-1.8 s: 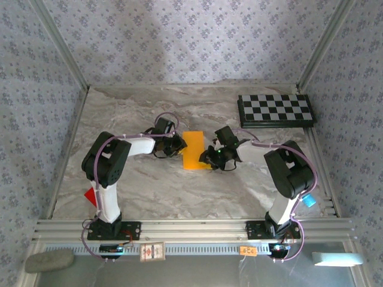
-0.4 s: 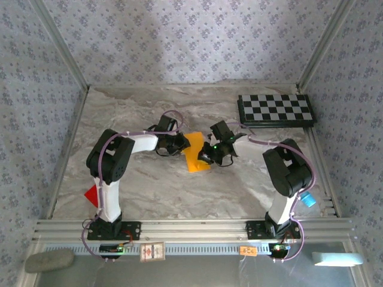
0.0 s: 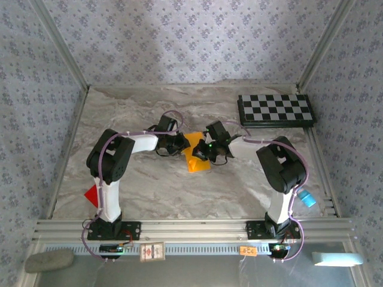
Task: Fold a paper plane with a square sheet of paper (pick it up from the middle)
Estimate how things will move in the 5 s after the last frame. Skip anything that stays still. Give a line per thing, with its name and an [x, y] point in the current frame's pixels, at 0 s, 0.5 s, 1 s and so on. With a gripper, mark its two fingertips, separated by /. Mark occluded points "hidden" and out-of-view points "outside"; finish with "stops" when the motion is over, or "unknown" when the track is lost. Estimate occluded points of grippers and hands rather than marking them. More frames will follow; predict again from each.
robot's left gripper: [188, 149]/[189, 148] [188, 149]/[189, 148] [188, 149]/[189, 148] [188, 149]/[189, 148] [188, 149]/[189, 148] [188, 149]/[189, 148] [184, 147]/[186, 145] [171, 140]/[175, 137] [185, 149]/[186, 148] [188, 151]/[188, 151] [187, 154]/[187, 154]
robot's right gripper: [193, 156]/[193, 156] [192, 156]/[192, 156] [192, 155]/[193, 155] [193, 156]/[193, 156] [192, 155]/[192, 155] [192, 155]/[192, 155] [190, 154]/[192, 155] [187, 151]/[193, 155] [191, 154]/[193, 155] stops

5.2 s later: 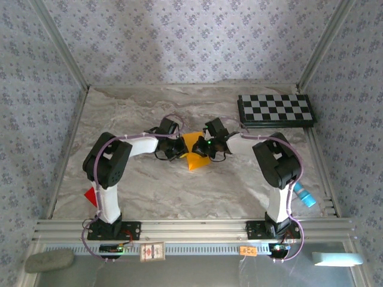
robot's left gripper: [187, 154]/[187, 154] [187, 153]/[187, 153] [193, 152]/[194, 151] [194, 164]/[195, 164] [193, 167]/[194, 166] stops
robot's right gripper: [193, 152]/[193, 152] [199, 156]/[199, 156] [199, 156]/[200, 157] [200, 156]/[200, 156] [200, 156]/[200, 156] [200, 156]/[200, 156] [200, 156]/[200, 156] [200, 156]/[200, 156] [198, 158]/[198, 158] [197, 160]/[197, 160] [199, 158]/[200, 158]

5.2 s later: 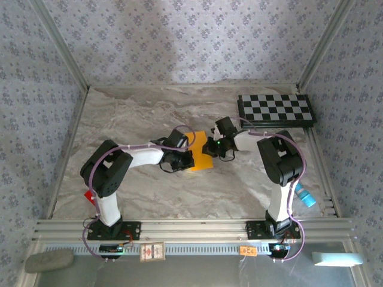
robot's left gripper: [192, 168]/[192, 168] [193, 167]/[193, 167] [193, 167]/[193, 167] [198, 160]/[200, 159] [200, 162]/[200, 162] [190, 174]/[190, 173] [192, 153]/[196, 151] [191, 153]/[192, 152] stops
robot's right gripper: [204, 153]/[204, 153] [216, 141]/[216, 142] [204, 149]/[204, 149] [204, 151]/[205, 151] [205, 151]/[205, 151] [204, 151]/[204, 151] [203, 145]/[208, 148] [202, 149]/[209, 154] stops

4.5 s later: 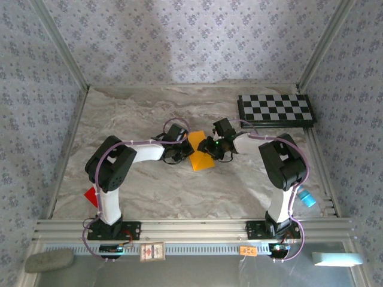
orange paper: [199, 150] [199, 150] [199, 150] [198, 150] [199, 146] [199, 137] [197, 131] [196, 126] [188, 127] [181, 128] [181, 131]
robot's left gripper: [191, 153]/[192, 153] [191, 154]/[192, 153] [191, 154]/[192, 153] [191, 153]/[192, 152] [183, 151]/[186, 147] [180, 148]/[187, 136] [192, 137]/[195, 130] [192, 135]/[193, 133] [185, 138]/[186, 138] [169, 136]/[170, 136] [187, 149]/[190, 149]
robot's right gripper: [199, 151]/[206, 154] [202, 150]/[207, 154] [200, 152]/[205, 155] [200, 154]/[202, 156] [200, 152]/[201, 152] [199, 133]/[199, 133] [196, 128]/[196, 128] [197, 127]/[198, 128] [211, 127]/[217, 133] [224, 126]/[234, 132] [239, 130]/[249, 137]

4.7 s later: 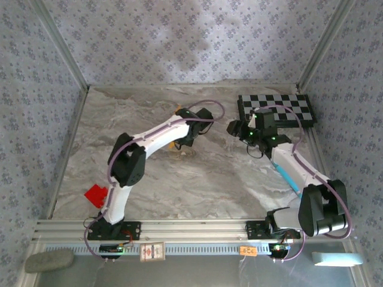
orange paper: [178, 128] [184, 133] [189, 138] [194, 143] [193, 149] stops
robot's left gripper: [175, 138]/[175, 138] [194, 151]/[201, 152] [170, 132]/[183, 126] [149, 147]/[163, 137] [149, 148]/[162, 136] [160, 154]/[173, 142] [177, 160]/[185, 152] [180, 163]/[184, 159] [182, 159]/[185, 156] [182, 159]/[186, 156] [187, 161]/[189, 159]
robot's right gripper: [229, 128]/[239, 134] [240, 131]/[250, 137] [211, 135]/[221, 140] [186, 138]/[195, 140] [185, 151]/[193, 149] [191, 146]/[198, 146] [194, 150]/[200, 151] stops

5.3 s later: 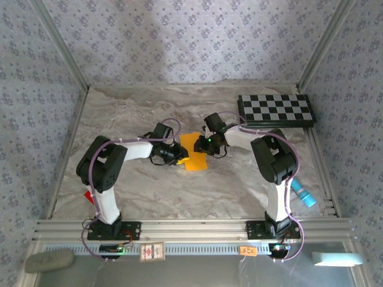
robot's left gripper: [186, 160]/[189, 158] [186, 158]/[186, 158] [185, 157]/[186, 157] [187, 156]/[187, 156] [187, 155]/[187, 155] [187, 155]/[187, 155] [177, 154]/[181, 149] [180, 147]/[184, 144] [181, 152]/[183, 151] stops
robot's right gripper: [196, 151]/[201, 153] [195, 150]/[202, 151] [194, 146]/[209, 141] [189, 166]/[199, 155] [190, 166]/[195, 156] [192, 163]/[196, 157] [191, 163]/[191, 163] [185, 170]/[185, 169] [184, 169]/[184, 169] [188, 164]/[188, 163] [190, 162]/[191, 162]

